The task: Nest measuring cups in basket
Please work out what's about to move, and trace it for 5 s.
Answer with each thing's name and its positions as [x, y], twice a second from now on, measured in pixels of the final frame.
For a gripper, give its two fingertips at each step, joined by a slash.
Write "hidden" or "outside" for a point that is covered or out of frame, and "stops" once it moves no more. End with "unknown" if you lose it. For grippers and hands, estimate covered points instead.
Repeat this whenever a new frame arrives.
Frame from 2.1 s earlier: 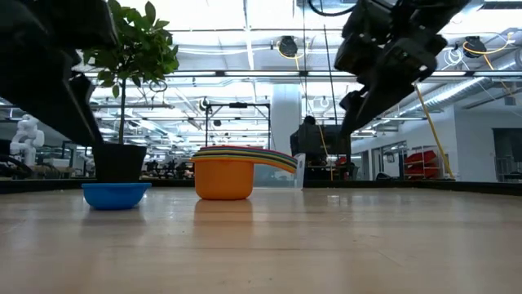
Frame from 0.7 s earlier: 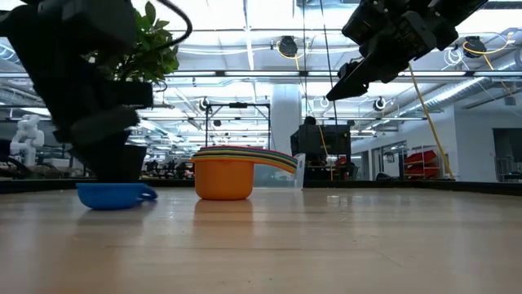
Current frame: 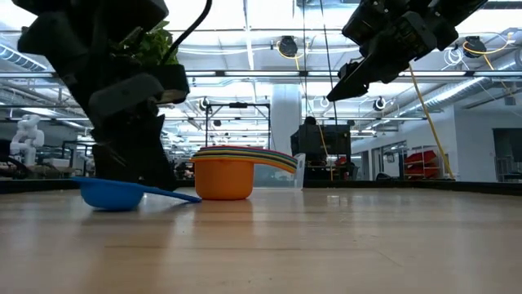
blue measuring cup: [122, 194] [110, 201] [110, 201] [110, 201] [110, 201] [129, 209] [148, 216] [140, 218] [153, 211] [165, 204] [173, 199]
robot's left gripper: [160, 204]/[162, 205] [186, 179]/[182, 175] [200, 140]/[202, 134] [221, 117]/[242, 93] [163, 149]/[184, 136] [172, 202]/[192, 192] [224, 169]/[236, 142] [153, 91]/[126, 58] [88, 225]/[84, 225] [203, 213]/[202, 214] [165, 102]/[165, 102]
robot's right gripper: [346, 82]/[331, 95] [346, 82]/[331, 95] [350, 64]/[328, 77] [351, 65]/[329, 78] [351, 65]/[329, 78] [352, 66]/[329, 79] [352, 65]/[330, 79] [363, 54]/[335, 74] [351, 53]/[328, 69] [351, 52]/[327, 67] [362, 64]/[335, 72]

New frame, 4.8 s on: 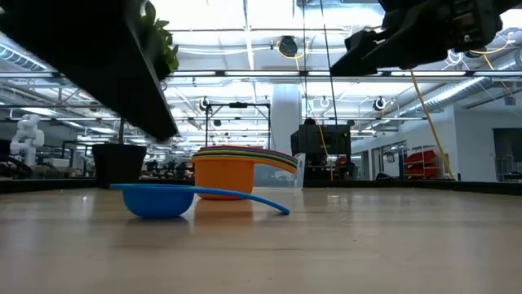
blue measuring cup: [173, 199] [173, 199] [170, 200] [146, 203] [126, 210] [149, 214] [197, 220] [275, 225] [280, 225] stops
robot's left gripper: [179, 148]/[178, 147] [142, 146]/[142, 146] [124, 183]/[124, 184] [124, 186]/[124, 187] [110, 215]/[110, 216] [24, 218]/[21, 218] [167, 214]/[167, 214] [237, 74]/[236, 72] [270, 138]/[273, 133] [292, 142]/[291, 126] [285, 158]/[270, 155]
robot's right gripper: [362, 59]/[334, 69] [359, 54]/[333, 64] [394, 66]/[349, 72] [329, 136]/[288, 108] [289, 171]/[253, 123] [279, 163]/[246, 116] [271, 100]/[251, 64] outside [448, 6]/[351, 12] [434, 38]/[369, 35] outside/[411, 8]

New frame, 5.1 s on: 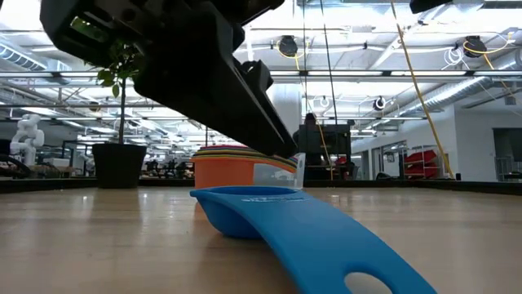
blue measuring cup: [281, 225] [290, 183] [282, 116] [235, 14] [232, 18] [229, 27] [232, 26] [235, 35] [232, 34] [233, 56] [240, 91]
robot's left gripper: [291, 152]/[275, 151] [289, 220]/[270, 231] [265, 132]/[265, 132] [237, 22]/[238, 21] [233, 56]/[233, 55] [233, 55]/[233, 52] [235, 58]/[235, 54] [233, 64]/[233, 60] [232, 67]/[233, 58] [220, 43]/[223, 24] [194, 9]/outside
robot's right gripper: outside/[414, 6] outside/[414, 6] outside/[406, 6] outside outside outside outside outside outside [277, 26]/[277, 26] [274, 65]/[274, 65]

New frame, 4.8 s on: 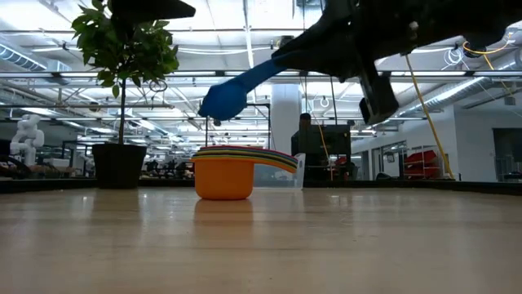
blue measuring cup: [239, 90] [242, 94] [238, 96] [236, 107] [235, 125] [236, 138] [237, 147] [238, 152] [239, 151] [237, 150] [232, 150]
robot's left gripper: [198, 13]/outside [194, 9]/outside [195, 8]/outside [196, 10]/outside [196, 10]/outside [196, 9]/outside [195, 10]/outside [196, 9]/outside [198, 11]/outside [194, 4]/outside [195, 2]/outside
robot's right gripper: [278, 59]/[278, 59] [278, 77]/[278, 77] [279, 81]/[279, 81] [269, 105]/[269, 105] [270, 116]/[270, 114] [272, 128]/[270, 119] [279, 143]/[276, 130] [279, 122]/[278, 120] [260, 147]/[252, 149] [275, 170]/[268, 167] [276, 172]/[270, 169]

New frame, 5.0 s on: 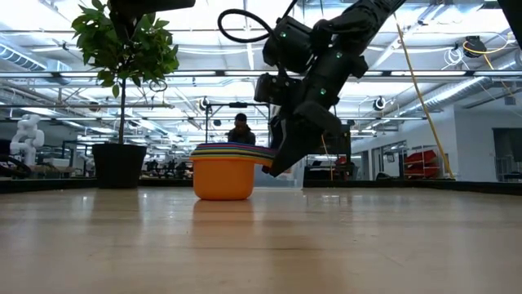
blue measuring cup: [232, 150] [235, 150] [236, 150] [236, 150] [236, 150] [236, 150] [236, 150] [236, 150] [236, 150] [228, 147] [233, 103]
nested measuring cups with orange outer cup: [229, 170] [230, 170] [231, 170] [231, 170] [231, 170] [231, 170] [231, 170] [231, 170] [231, 170] [223, 169] [228, 120]
robot's left gripper: [195, 2]/outside [195, 2]/outside [195, 2]/outside [195, 2]/outside outside stops
robot's right gripper: [276, 172]/[270, 169] [276, 170]/[271, 170] [288, 179]/[280, 173] [290, 173]/[281, 168] [283, 180]/[273, 173] [288, 156]/[279, 152] [294, 156]/[287, 153] [291, 151]/[284, 151] [287, 169]/[279, 167] [281, 164]/[277, 163] [275, 132]/[272, 130]

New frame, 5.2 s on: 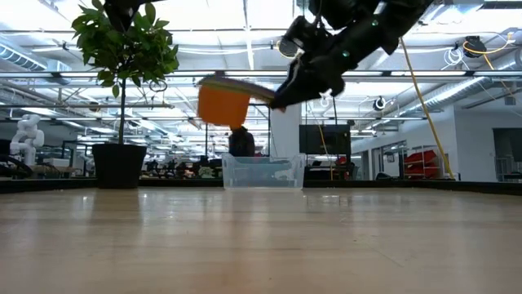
blue measuring cup: [235, 86] [245, 85] [252, 125] [254, 143] [254, 153] [257, 158] stops
nested measuring cups with orange outer cup: [230, 100] [241, 96] [248, 136] [251, 155] [252, 166] [252, 170] stops
robot's left gripper: outside outside outside outside outside outside outside outside outside outside [171, 49]/[171, 49]
robot's right gripper: [274, 108]/[272, 106] [273, 93]/[273, 93] [280, 130]/[280, 129] [279, 153]/[279, 152] [280, 156]/[280, 155] [281, 158]/[281, 157] [281, 159]/[280, 155] [282, 114]/[281, 115] [316, 56]/[311, 65] [365, 77]/[365, 78] [394, 118]/[394, 118]

